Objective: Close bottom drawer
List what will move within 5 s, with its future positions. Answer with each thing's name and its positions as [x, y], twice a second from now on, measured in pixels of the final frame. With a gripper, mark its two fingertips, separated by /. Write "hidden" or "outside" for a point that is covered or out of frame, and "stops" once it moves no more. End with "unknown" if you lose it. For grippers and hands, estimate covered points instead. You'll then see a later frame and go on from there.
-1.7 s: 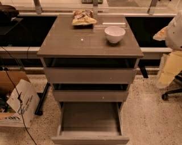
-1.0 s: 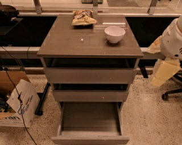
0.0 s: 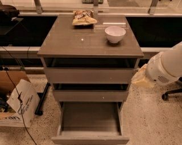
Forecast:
robot gripper with yellow fingers: [133, 79]/[132, 82] [131, 79]/[131, 82] [127, 82]/[127, 85] [123, 87]/[122, 90] [119, 94]/[118, 97] [118, 96]/[117, 98] [118, 102]/[117, 104] [117, 110]/[116, 112] [116, 118]/[115, 120] [115, 121]/[114, 123] [114, 125]/[113, 127]

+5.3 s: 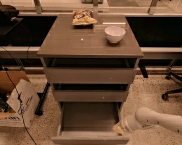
gray drawer: [90, 122] [90, 122] [90, 122] [90, 122] [90, 122] [90, 119] [90, 119] [90, 115] [90, 111] [90, 110] [90, 108]
robot gripper with yellow fingers: [114, 127]/[113, 129] [113, 134]/[113, 136] [113, 138]/[112, 140] [112, 141]/[111, 143] [112, 142]/[111, 144] [110, 141]/[109, 142] [108, 139]/[107, 141] [105, 134]/[104, 136] [102, 129]/[101, 131] [100, 124]/[99, 126] [98, 121]/[97, 123]

